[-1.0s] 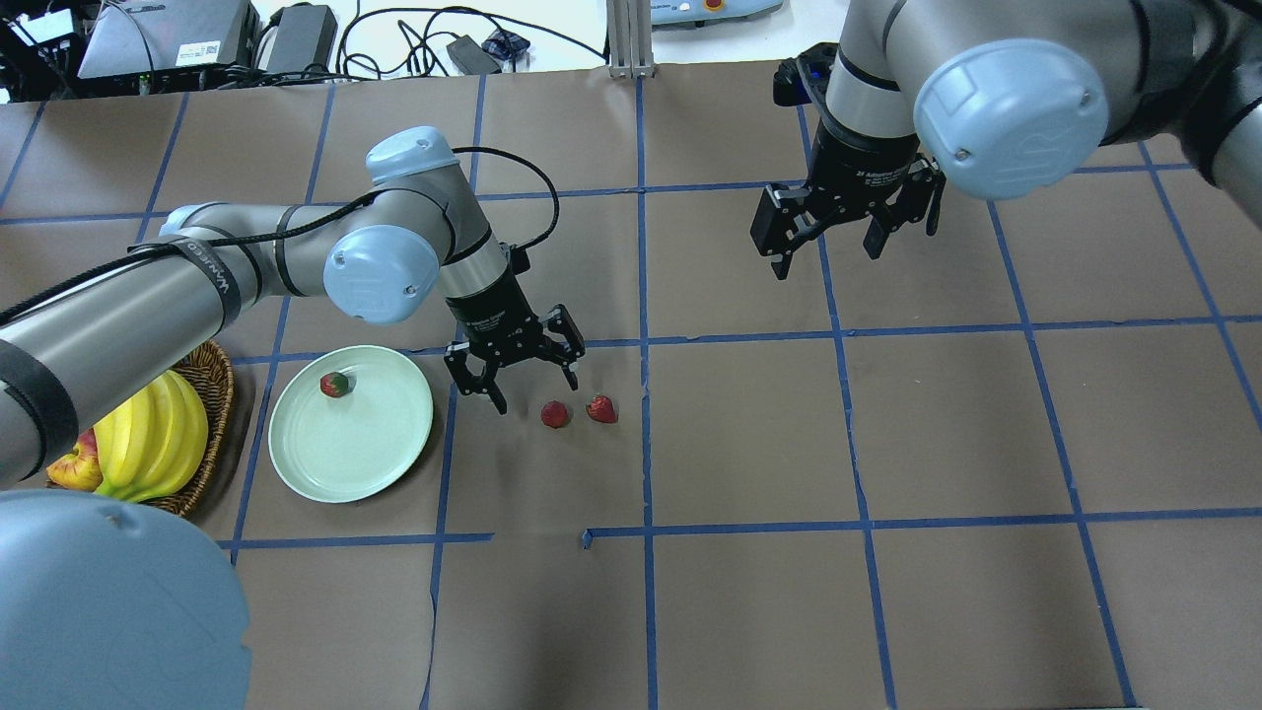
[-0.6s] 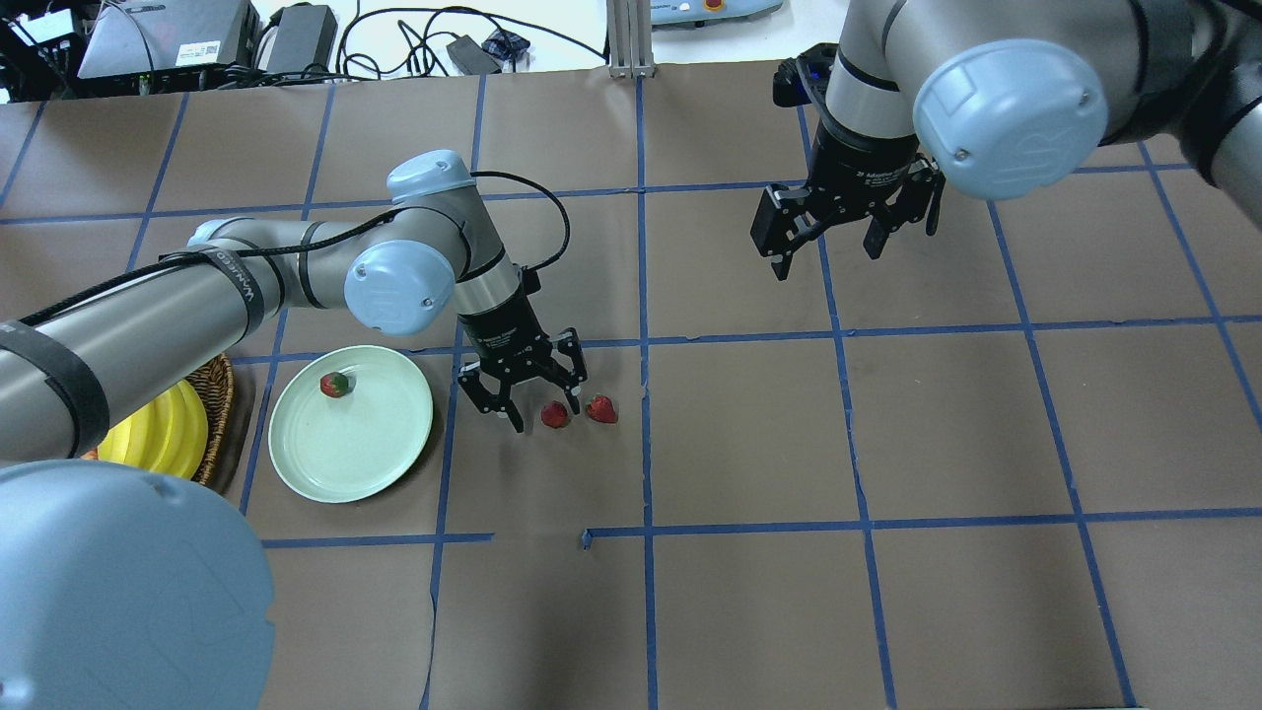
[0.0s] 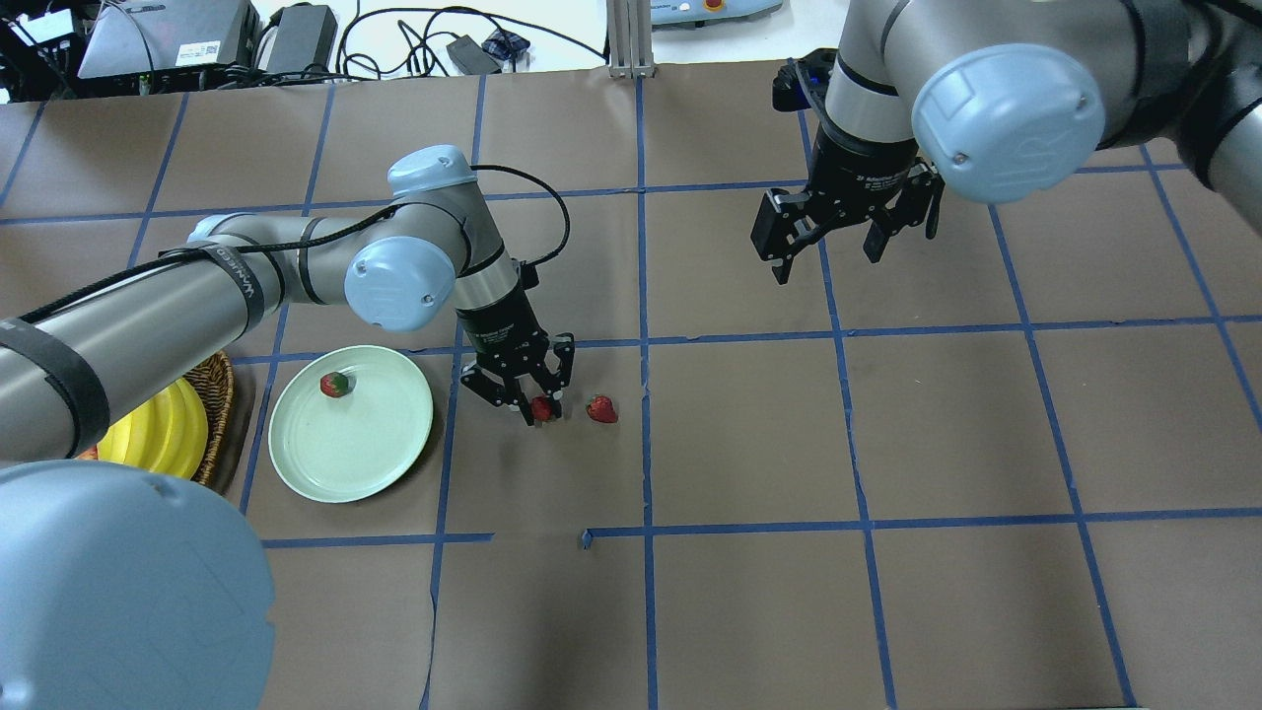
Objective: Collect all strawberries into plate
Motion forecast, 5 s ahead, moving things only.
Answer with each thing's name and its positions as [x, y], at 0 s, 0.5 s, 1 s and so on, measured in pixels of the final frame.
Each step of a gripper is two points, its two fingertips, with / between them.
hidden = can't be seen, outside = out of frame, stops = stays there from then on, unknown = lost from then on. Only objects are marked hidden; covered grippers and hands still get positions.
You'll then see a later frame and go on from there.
small dark red strawberry: [542, 408] [479, 366] [389, 382] [375, 407] stops
red strawberry: [601, 408] [601, 408] [601, 408] [601, 408] [601, 408] [601, 408] [601, 408] [599, 407] [565, 387] [503, 369] [433, 391]
robot's left gripper: [532, 419]/[555, 413] [469, 372]/[493, 370] [379, 390]/[403, 393] [350, 402]/[389, 407] [382, 364]/[454, 360] [477, 367]/[548, 349] [551, 390]/[617, 361] [575, 412]/[630, 389] [576, 407]/[599, 399] [485, 370]/[510, 368] [366, 375]/[391, 378]

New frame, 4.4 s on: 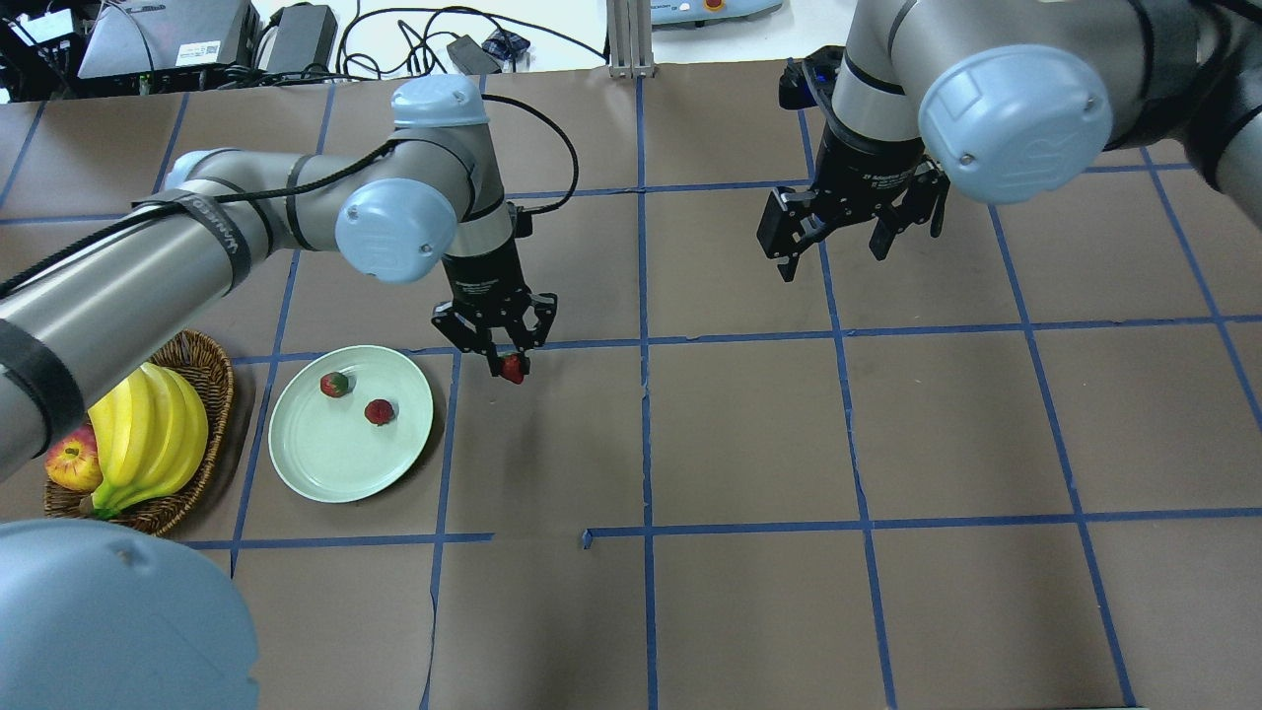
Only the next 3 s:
red strawberry: [511, 367] [441, 388] [371, 409] [301, 431] stops
robot's left gripper: [500, 372]/[525, 370] [377, 372]/[402, 375] [325, 389]/[354, 396] [311, 327]/[382, 334] [282, 236]/[367, 231] [290, 255]/[386, 250] [304, 259]/[403, 254]
robot's right gripper: [788, 274]/[872, 254] [788, 273]/[872, 254] [787, 273]/[872, 254] [795, 265]/[882, 246] [815, 252]/[909, 236] stops

